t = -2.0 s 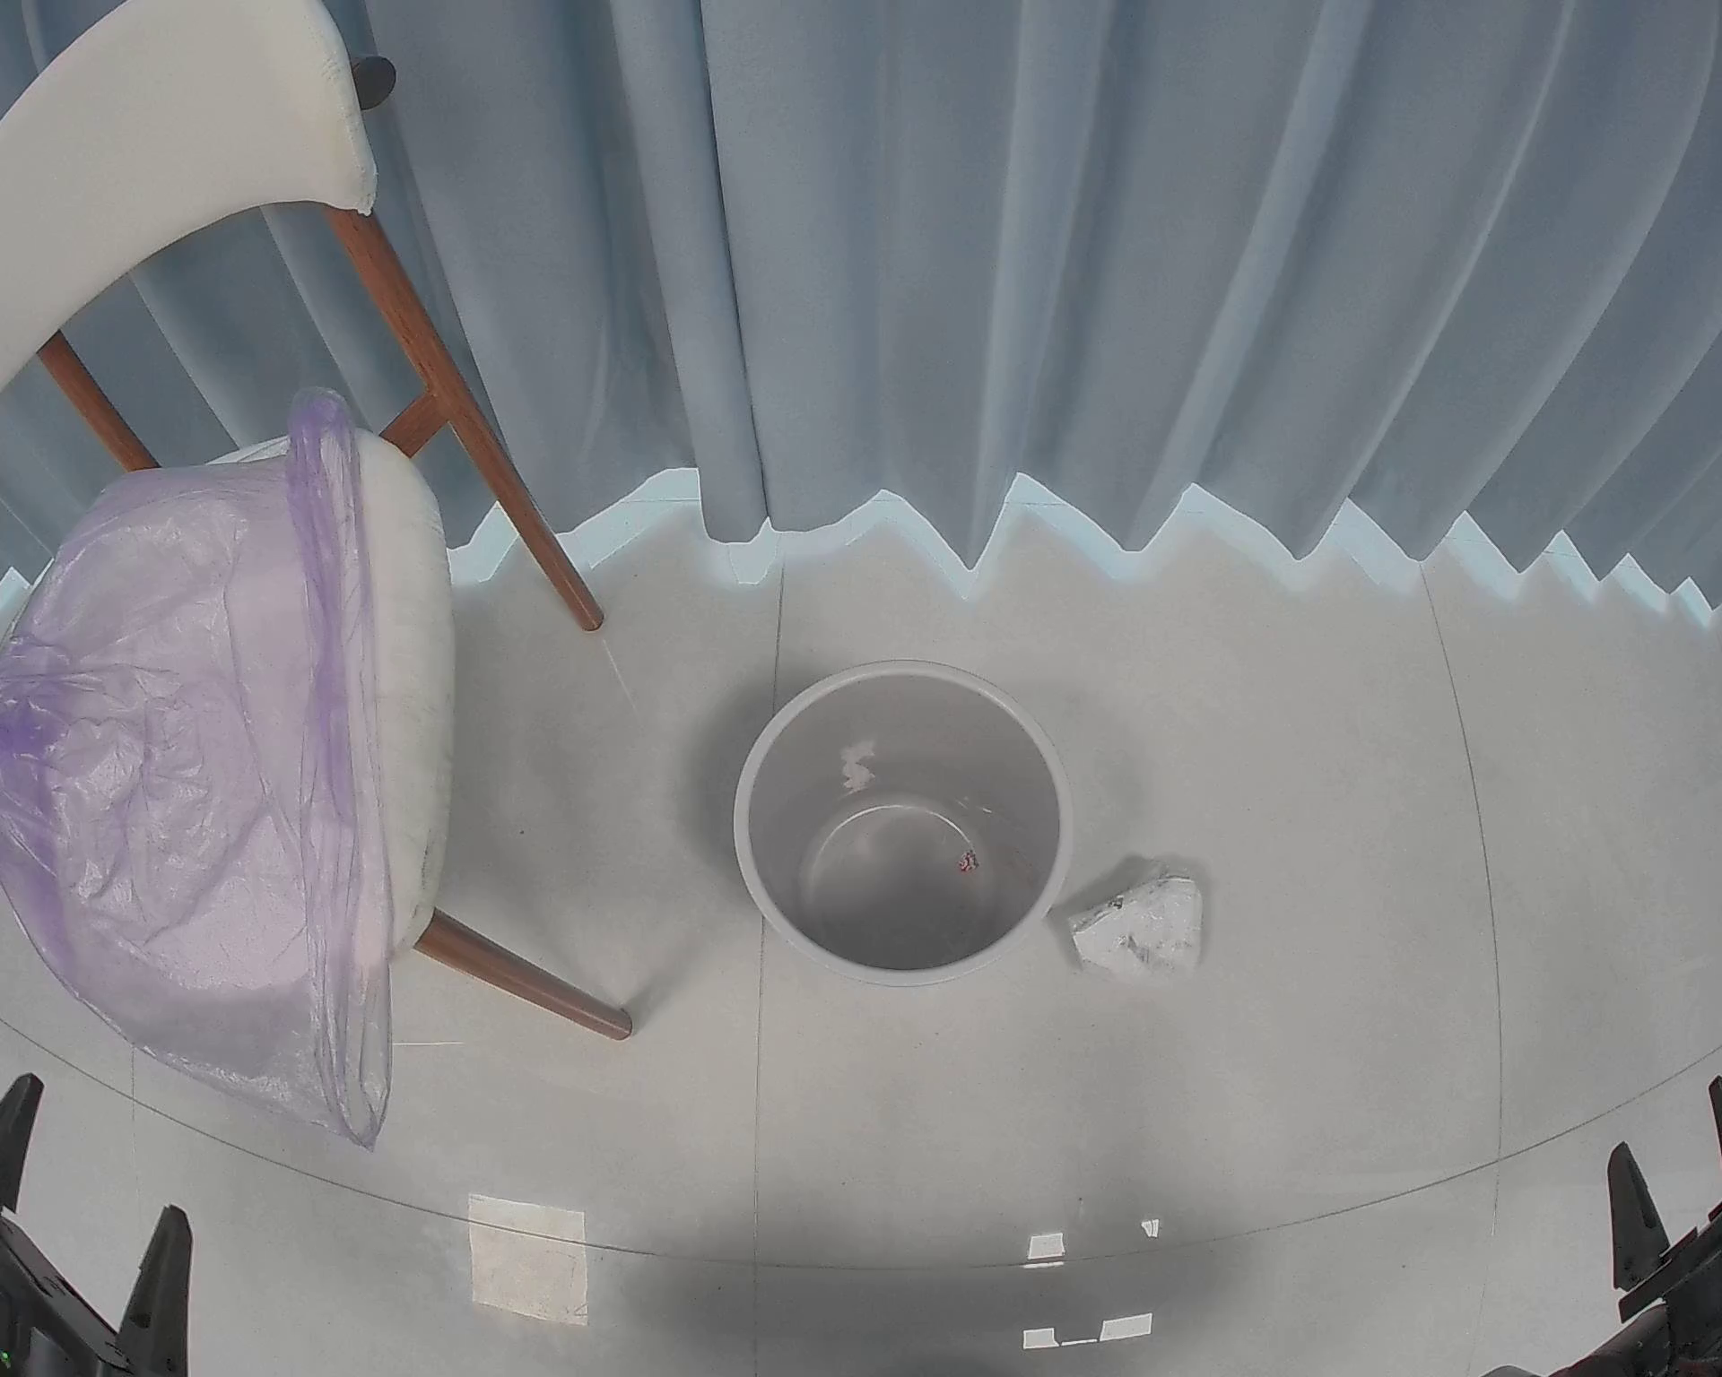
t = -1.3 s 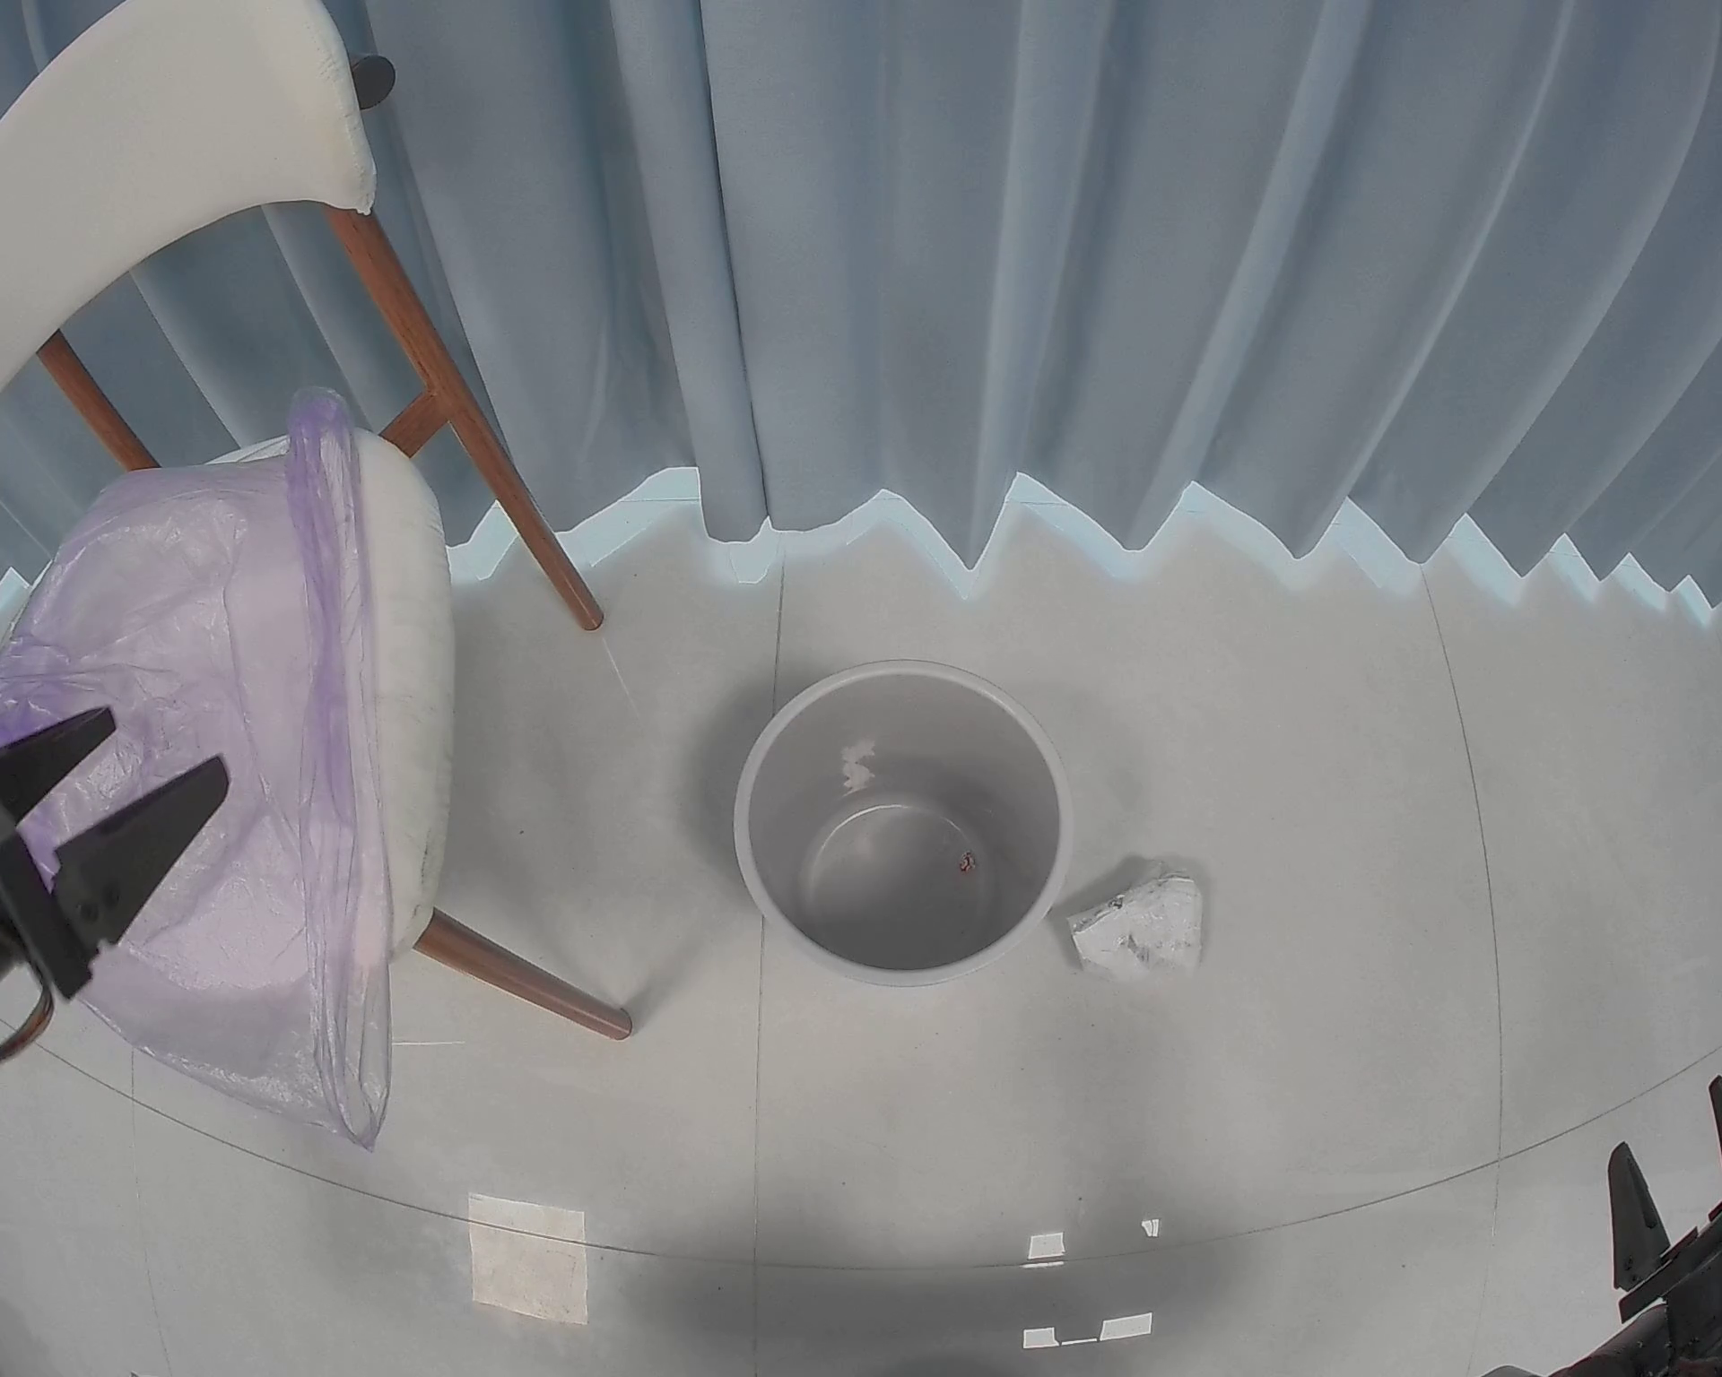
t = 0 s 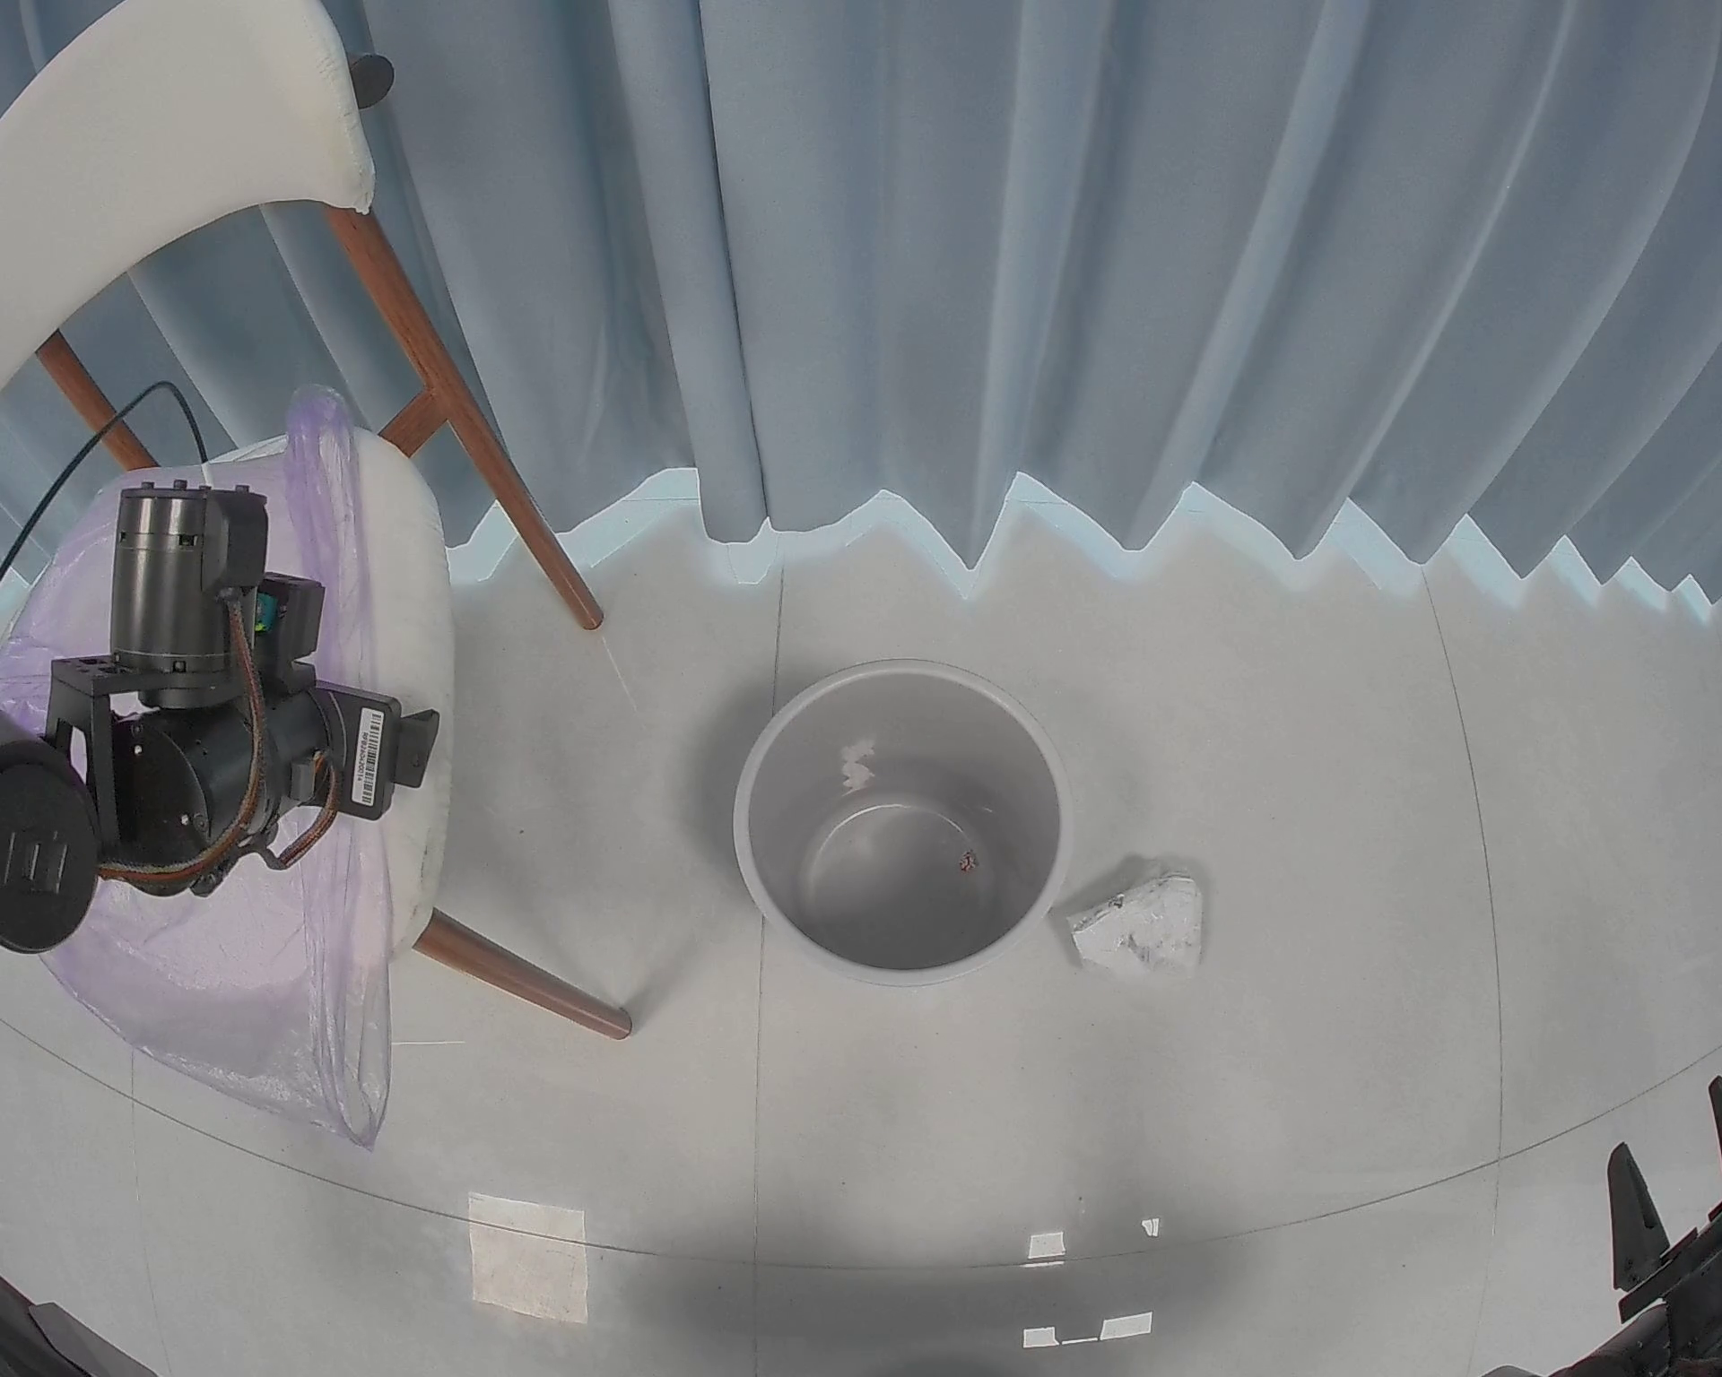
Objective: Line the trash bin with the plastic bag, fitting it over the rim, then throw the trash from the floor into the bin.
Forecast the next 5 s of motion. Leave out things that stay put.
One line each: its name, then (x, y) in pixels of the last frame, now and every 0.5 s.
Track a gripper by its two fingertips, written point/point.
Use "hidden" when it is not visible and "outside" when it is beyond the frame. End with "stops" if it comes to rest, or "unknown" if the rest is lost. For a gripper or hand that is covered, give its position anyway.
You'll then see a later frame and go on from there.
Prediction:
purple plastic bag: (204, 766) (196, 777) (202, 772) (375, 803) (548, 835) (721, 866) (814, 828) (908, 791) (1001, 753) (927, 756) (853, 758)
robot's left gripper: (276, 687)/(426, 724) (325, 726)/(336, 728) (309, 667)/(318, 666) (357, 622)/(364, 621) (592, 669)/(601, 672) (923, 640)/(937, 644) (1098, 537)/(1113, 539) (1182, 557)/(1196, 560) (984, 585)/(995, 589) (748, 603)/(757, 607) (721, 657)/(730, 662)

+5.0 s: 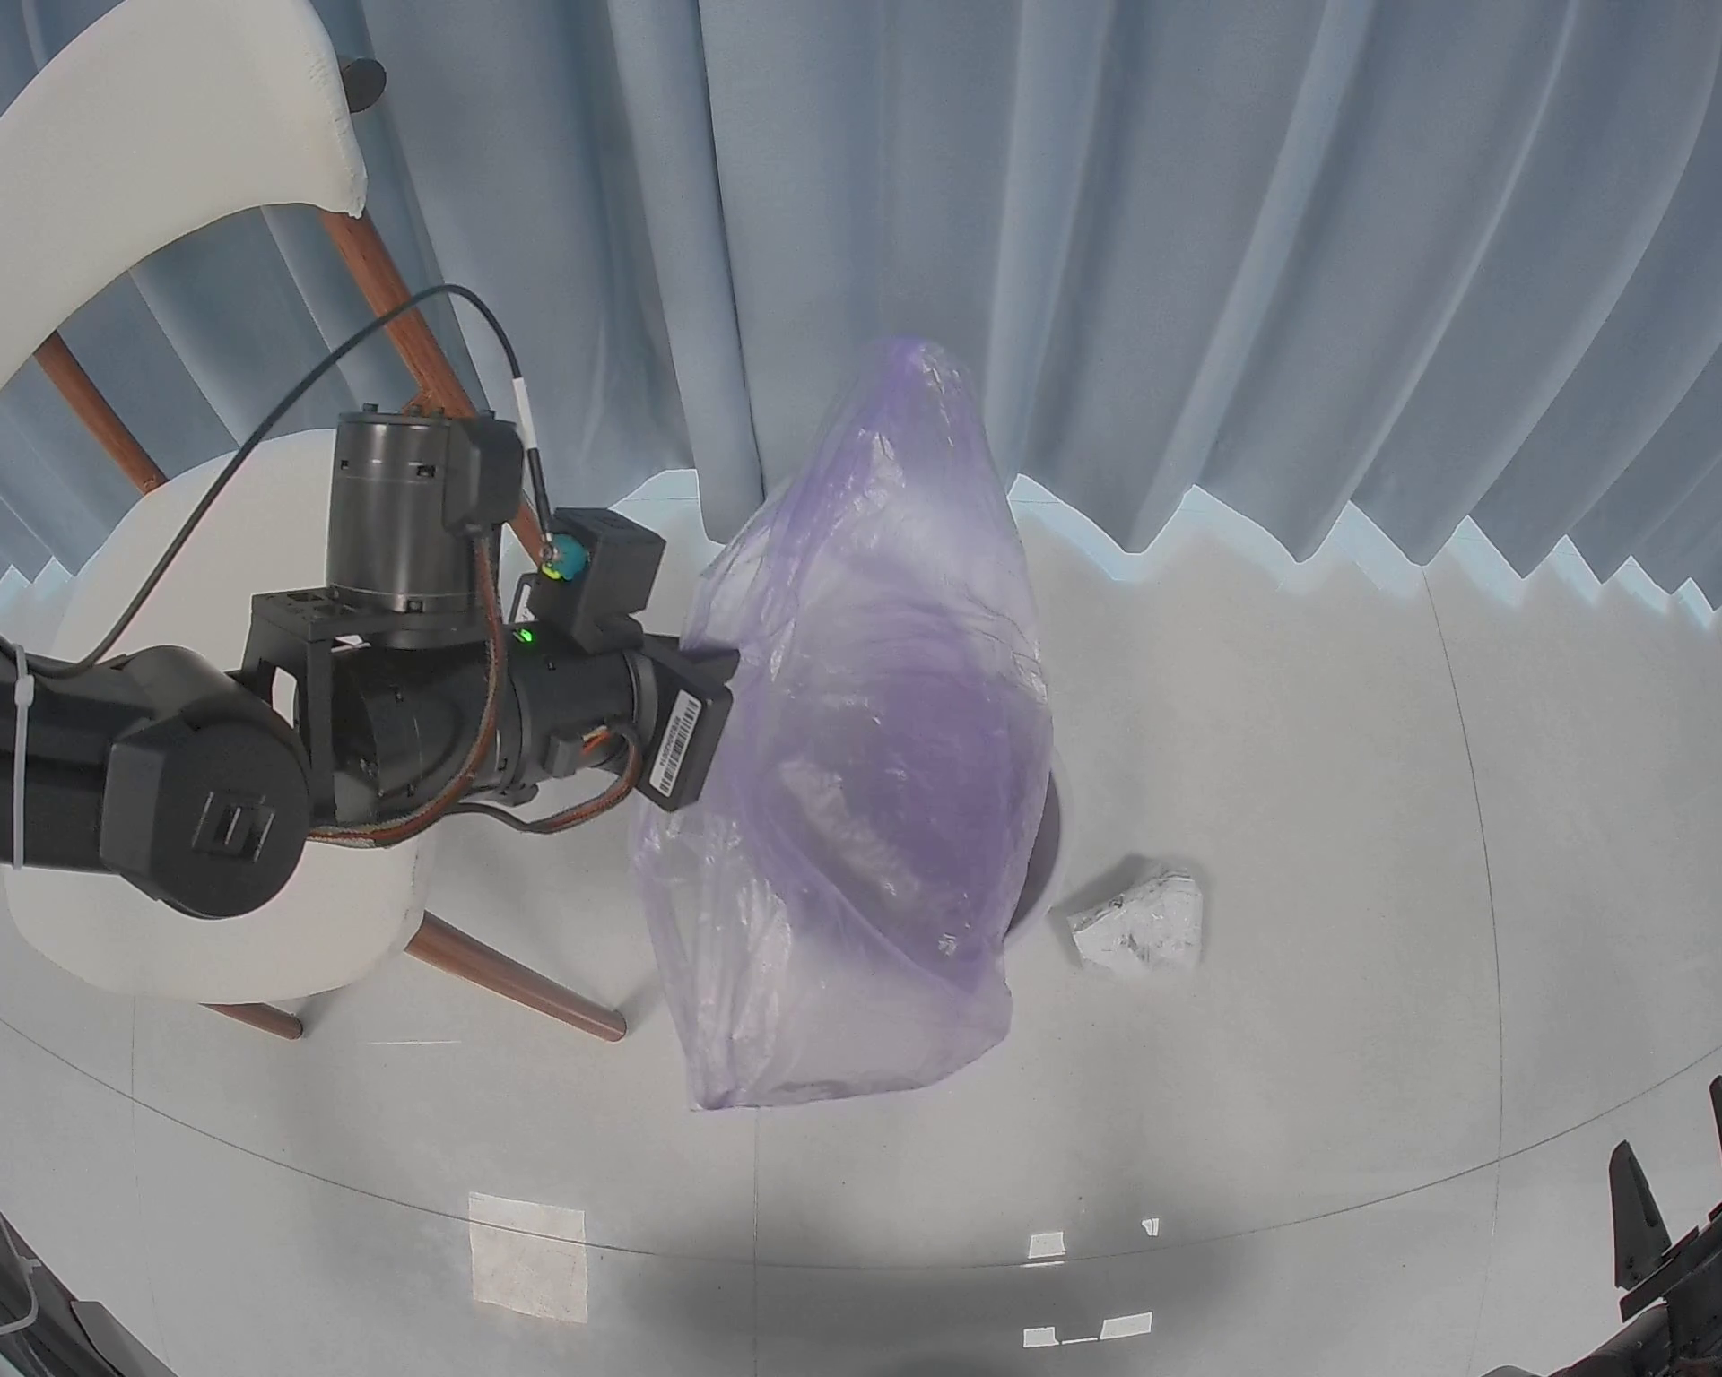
purple plastic bag: (853, 758) (896, 770) (861, 798) (856, 790) (865, 776) (872, 768) (869, 747) (861, 699) (883, 690) (896, 727) (908, 741)
robot's left gripper: (721, 657)/(730, 662) (759, 697)/(768, 702) (685, 779)/(694, 785) (692, 741)/(701, 747) (720, 702)/(729, 708) (726, 694)/(735, 700) (727, 692)/(736, 697) (751, 705)/(761, 711) (779, 735)/(788, 741) (789, 759)/(798, 765) (804, 799)/(813, 805)
robot's right gripper: (1623, 1150)/(1713, 1091) (1621, 1152)/(1713, 1091) (1653, 1121)/outside (1539, 1210)/(1589, 1098) (1357, 1245)/(1399, 1146) (1145, 1155)/(1157, 1138) (966, 1060)/(971, 1056) (848, 841)/(854, 838) (793, 781)/(799, 778) (799, 946)/(806, 943) (947, 1081)/(953, 1078)

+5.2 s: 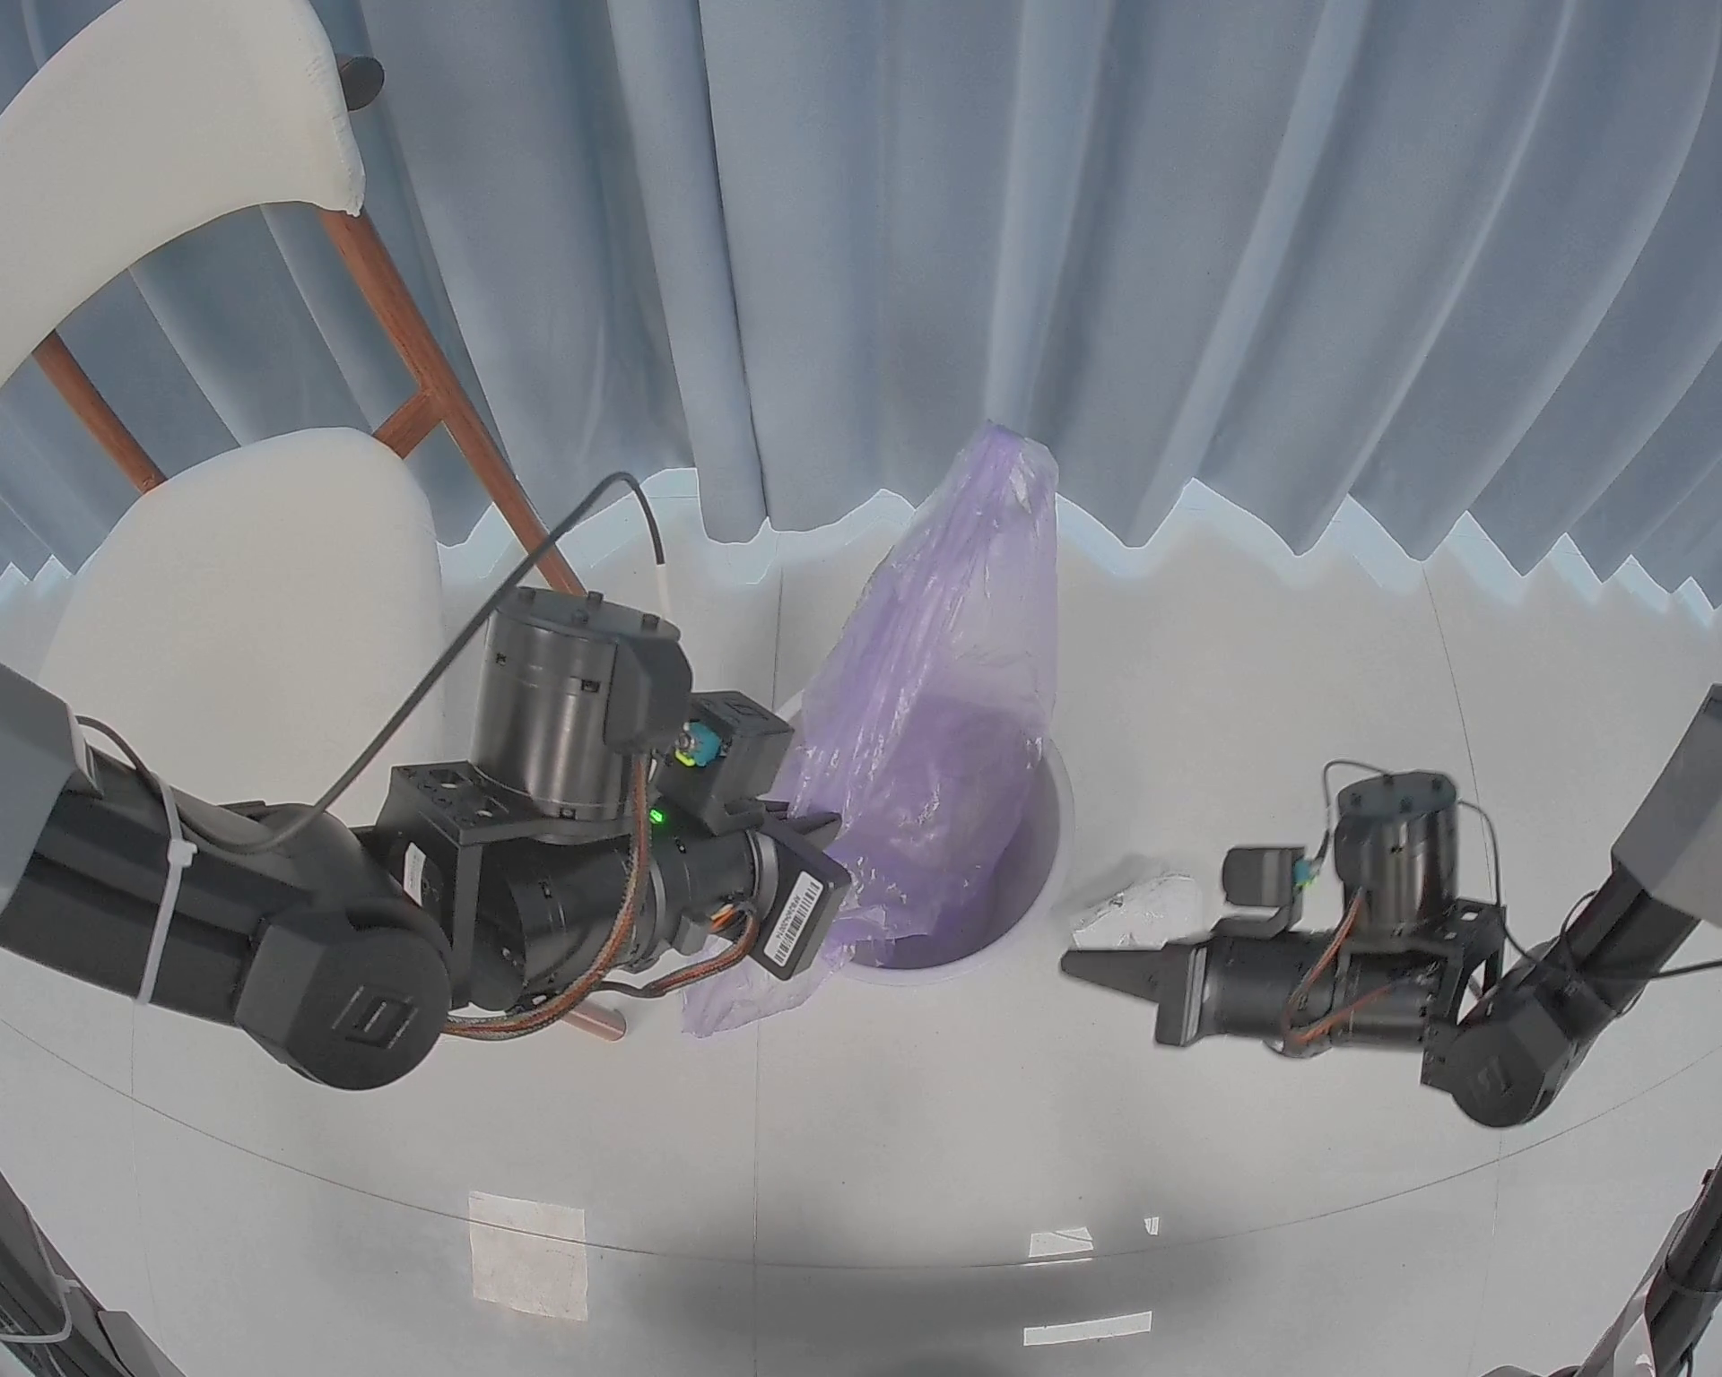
purple plastic bag: (912, 740) (934, 737) (951, 756) (940, 795) (935, 810) stops
robot's left gripper: (821, 818)/(830, 824) (865, 859)/(874, 866) (889, 880)/(898, 887) (862, 859)/(871, 866) (823, 847)/(832, 853) (834, 832)/(843, 837) (840, 819)/(849, 824) (835, 828)/(844, 833) stops
robot's right gripper: (1066, 976)/(1071, 974) (1143, 669)/(1148, 667) (1013, 651)/(1018, 647) (939, 813)/(943, 807) (958, 797)/(962, 791) (1148, 700)/(1152, 698) (1145, 838)/(1157, 844) (978, 877)/(1081, 965) (948, 796)/(1046, 914) (968, 774)/(1058, 890) (996, 831)/(1001, 838)

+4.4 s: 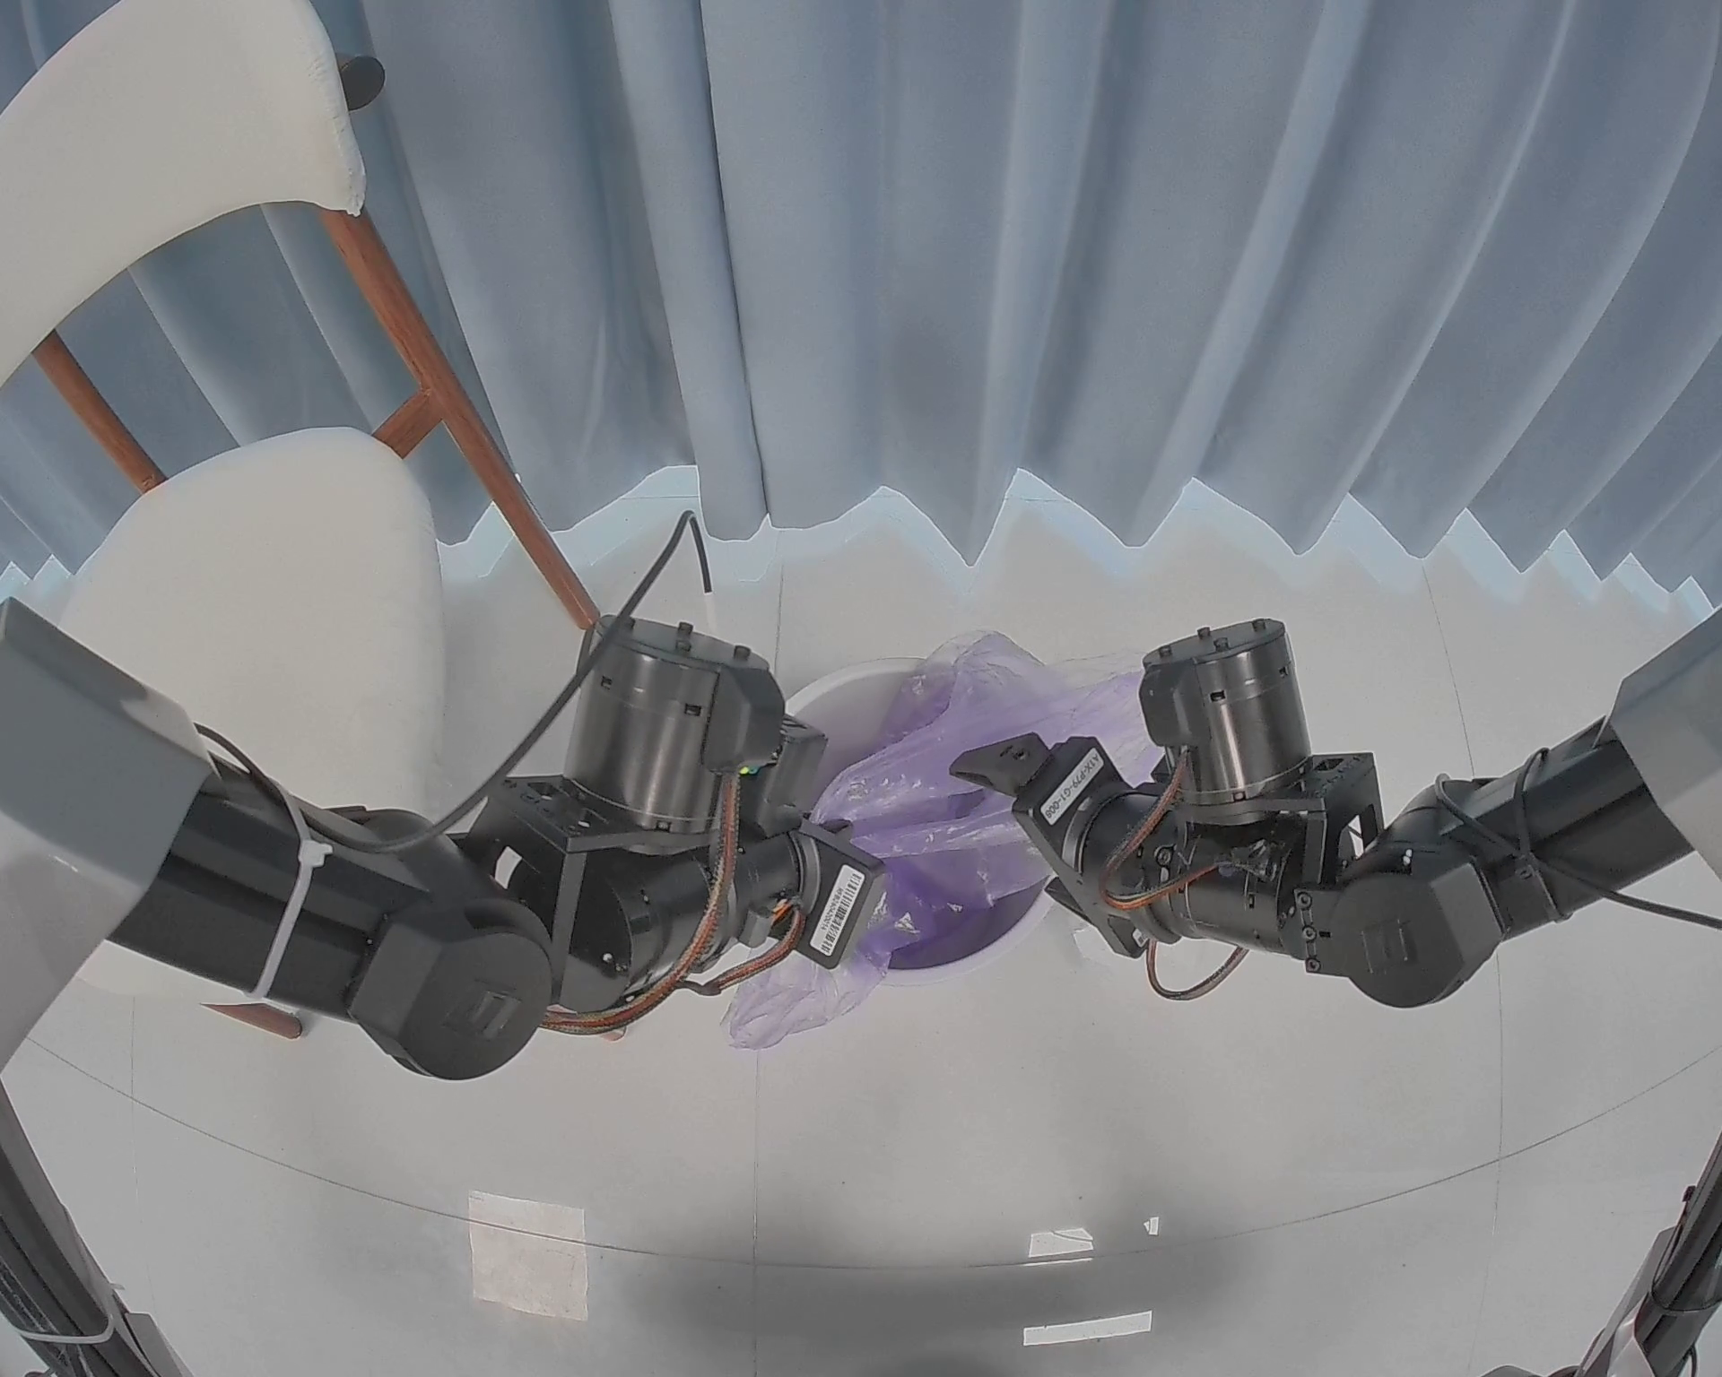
purple plastic bag: (950, 820) (944, 813) (931, 804) (903, 795) (921, 802) (924, 767) (933, 791) (941, 855) (933, 936) (917, 966) (922, 929)
robot's left gripper: (833, 826)/(842, 830) (832, 828)/(841, 833) (818, 815)/(828, 820) (683, 703)/(692, 704) (689, 735)/(699, 736) (703, 686)/(711, 685) (719, 689)/(728, 689) (742, 769)/(751, 767) (689, 893)/(698, 892) (647, 958)/(656, 958) (678, 831)/(686, 829)
robot's right gripper: (963, 777)/(1055, 893) (999, 836)/(1005, 842) (995, 789)/(1002, 793) (1066, 837)/(1073, 836) (1130, 817)/(1135, 817) (1150, 730)/(1155, 732) (1157, 755)/(1162, 757) (1159, 812)/(1164, 813) (1159, 920)/(1163, 921) (1122, 1001)/(1127, 1001) (1133, 884)/(1137, 885)

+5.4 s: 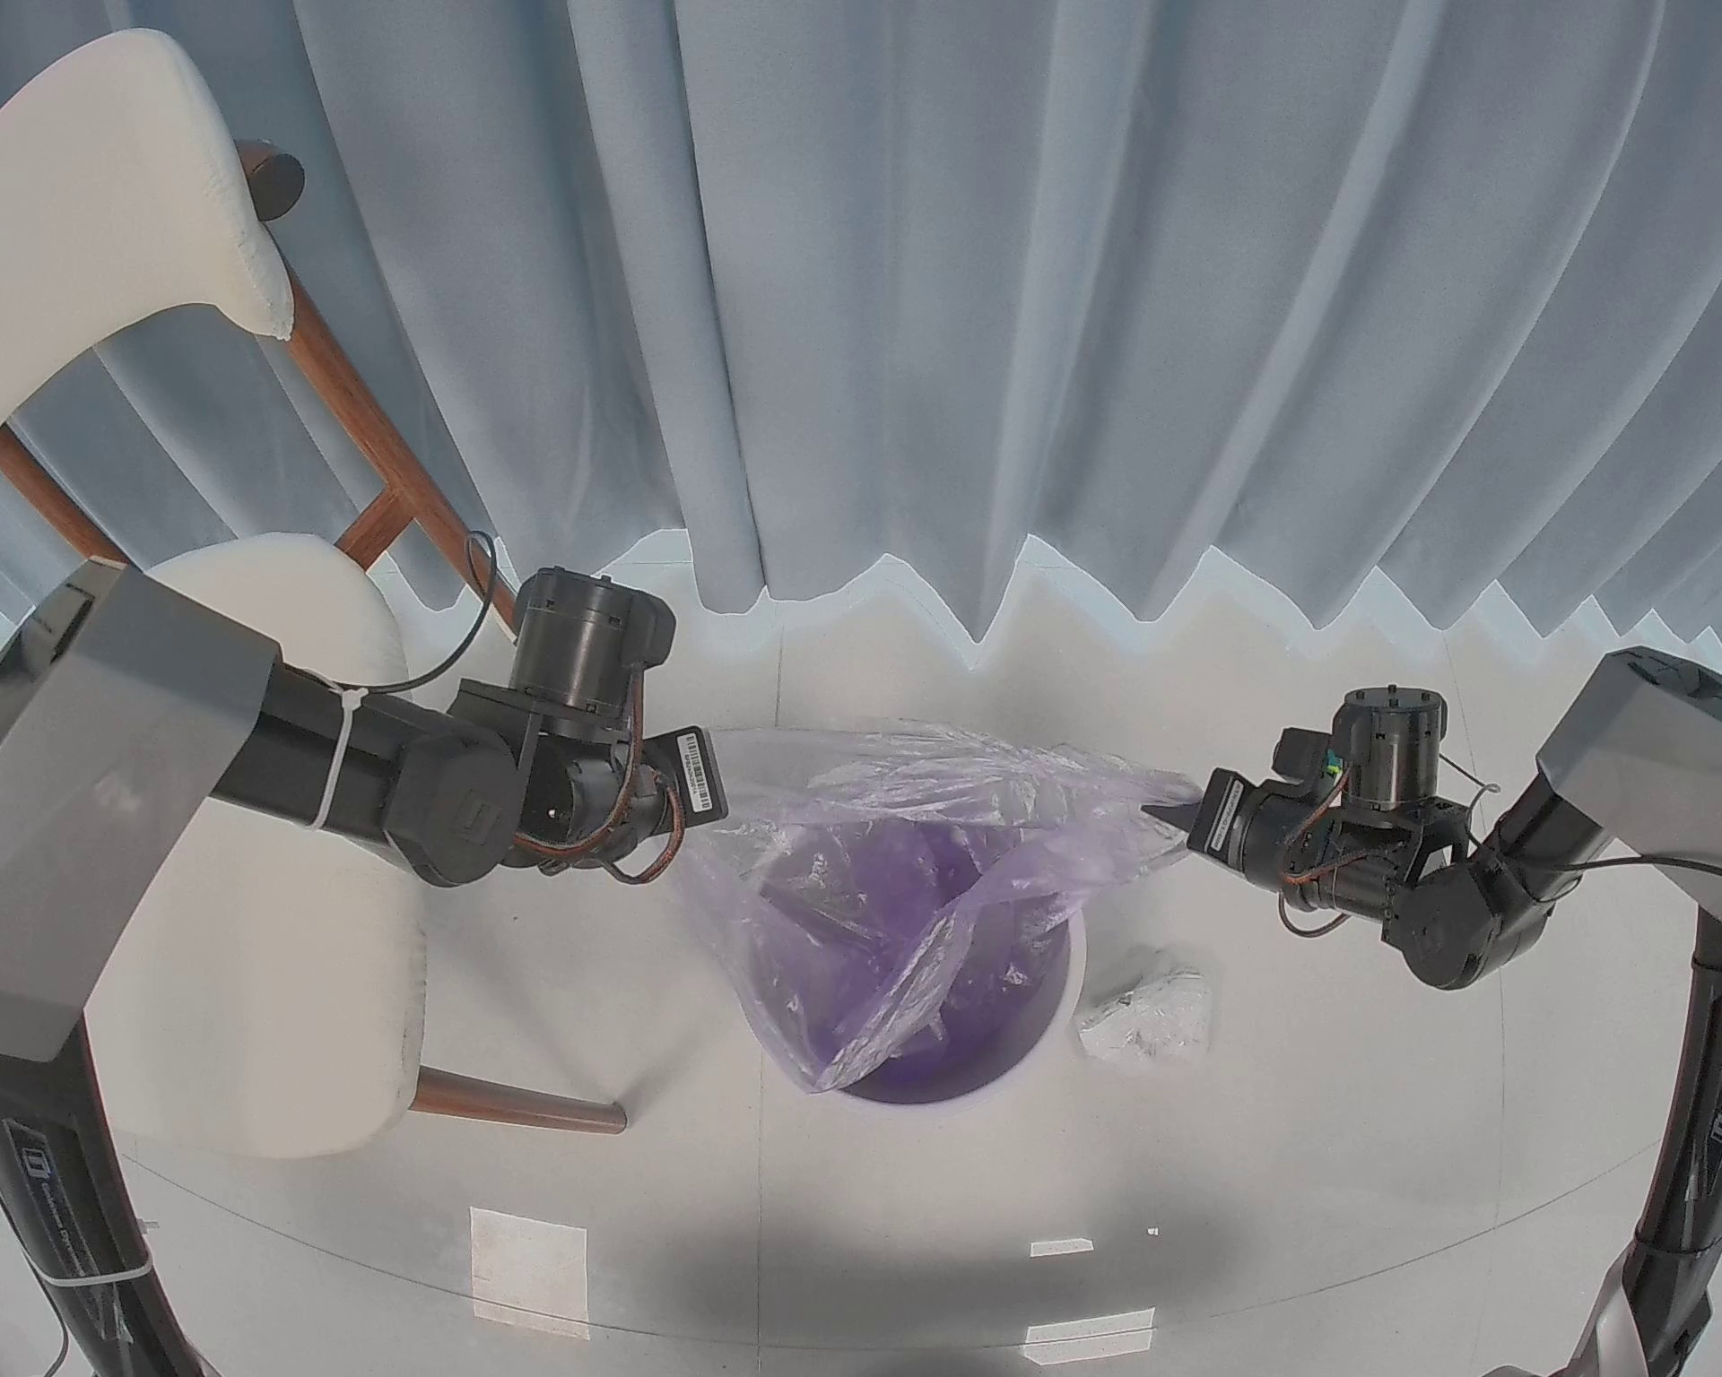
purple plastic bag: (917, 890) (917, 866) (923, 866) (923, 898) (923, 925) (920, 930) stops
robot's left gripper: (669, 794)/(677, 791) (665, 774)/(673, 771) (655, 772)/(662, 769) (652, 837)/(659, 835) (636, 927)/(643, 925) (654, 937)/(662, 935) (531, 953)/(675, 924) (589, 1057)/(748, 1051) (662, 1026)/(806, 1007) (747, 1009)/(754, 1007) (726, 1035)/(734, 1033)
robot's right gripper: (1151, 811)/(1155, 814) (1156, 796)/(1161, 799) (1152, 769)/(1156, 772) (1150, 841)/(1155, 845) (1153, 930)/(1158, 932) (1159, 895)/(1163, 897) (1147, 877)/(1219, 913) (1206, 866)/(1279, 925) (1219, 899)/(1289, 959) (1085, 1001)/(1172, 1045) (1042, 944)/(1091, 974)

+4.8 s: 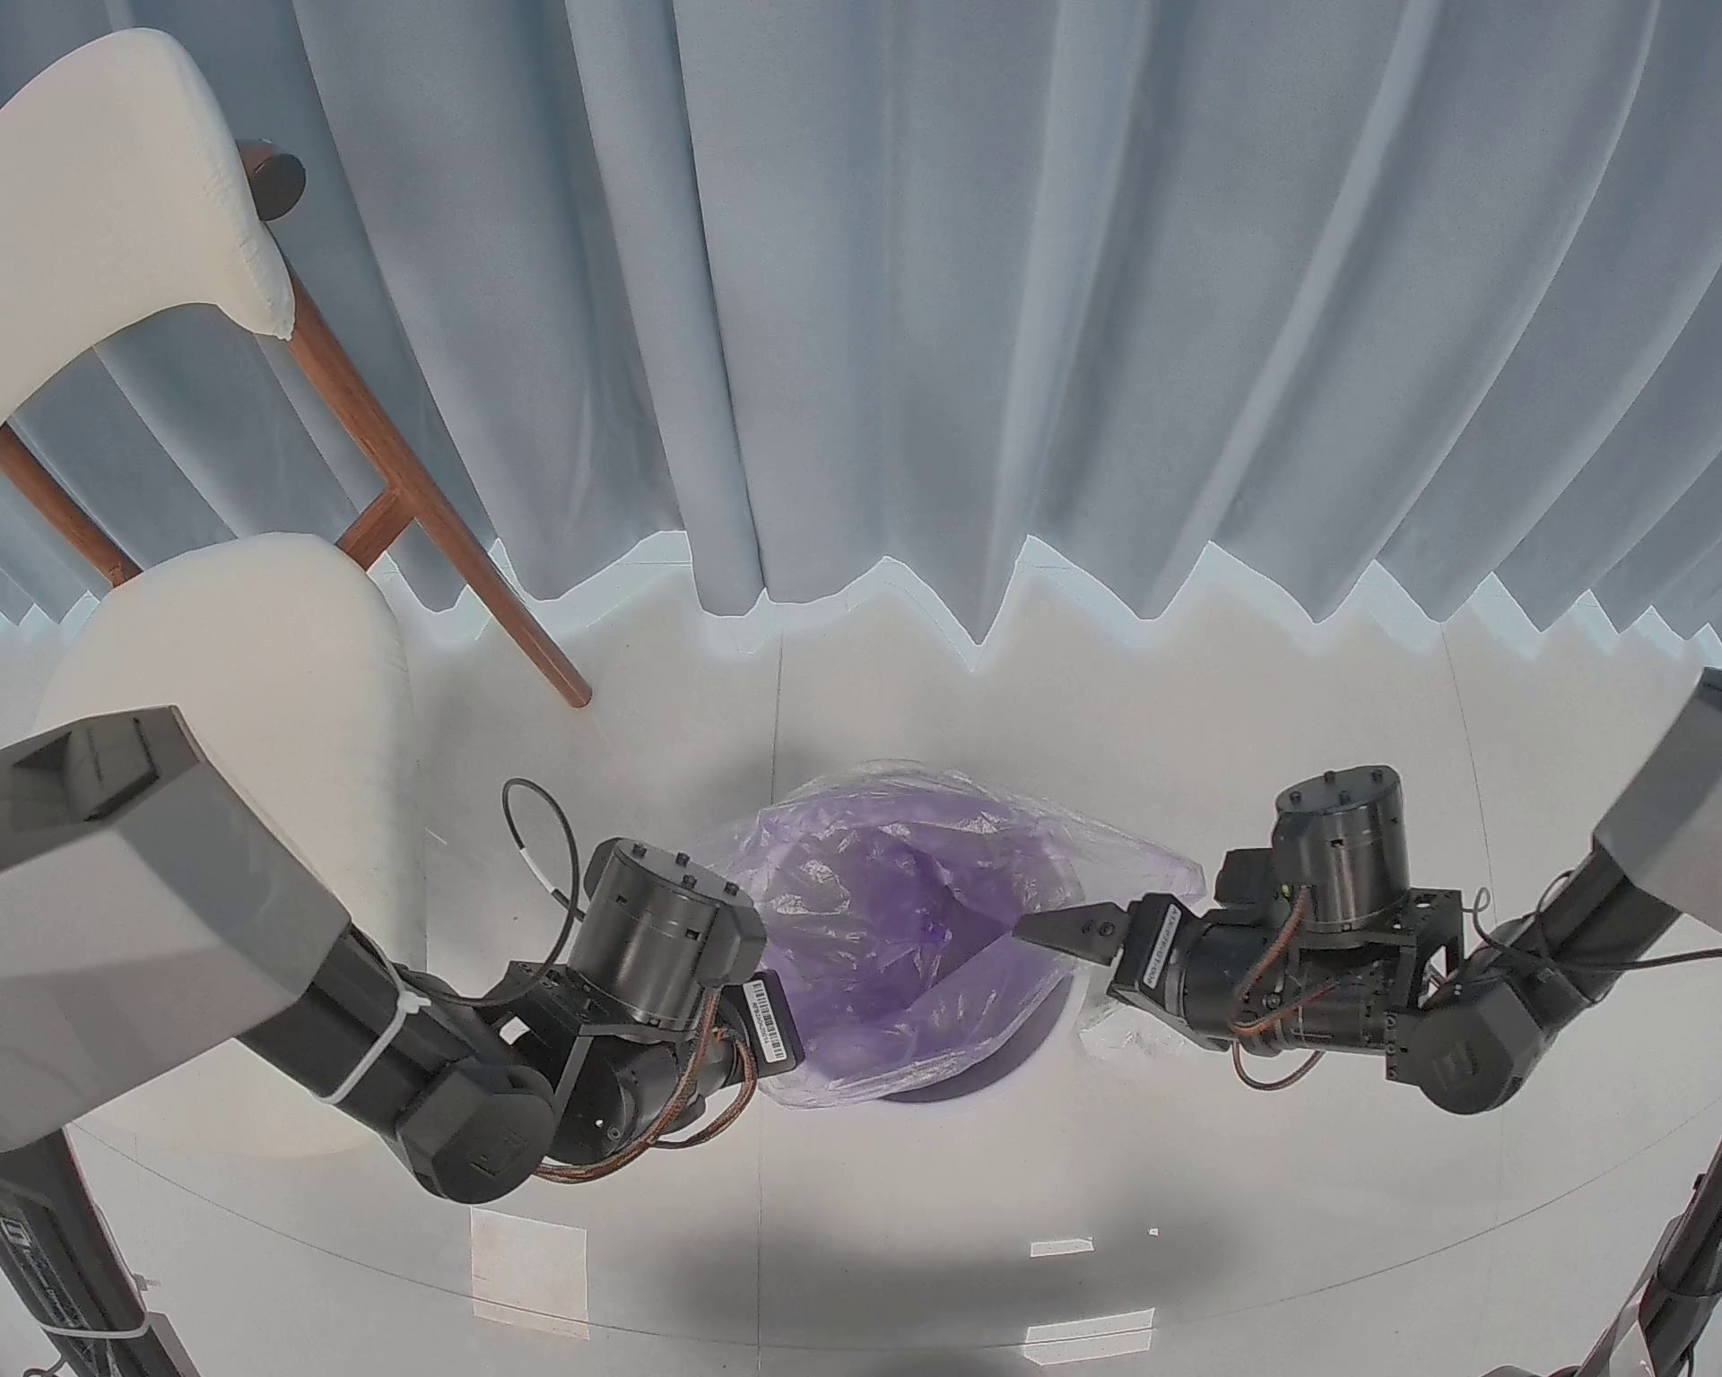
purple plastic bag: (915, 931) (913, 956) (909, 972) (905, 957) stops
robot's left gripper: (743, 1016)/(751, 1014) (699, 1075)/(707, 1074) (690, 1165)/(698, 1165) (695, 1137)/(702, 1137) (707, 1130)/(731, 1130) (608, 1080)/(757, 1069) (518, 1040)/(674, 1022) (501, 1041)/(654, 1023) (532, 1025)/(673, 988) (614, 979)/(733, 916) (616, 855)/(701, 745)
robot's right gripper: (1024, 935)/(1116, 994) (1103, 1037)/(1109, 1040) (1128, 1113)/(1134, 1114) (1120, 1075)/(1125, 1077) (1122, 1045)/(1174, 1060) (1122, 1024)/(1220, 1012) (1060, 890)/(1160, 837) (1051, 896)/(1102, 865) (1118, 822)/(1123, 820) (1145, 819)/(1150, 820) (1100, 861)/(1105, 862)

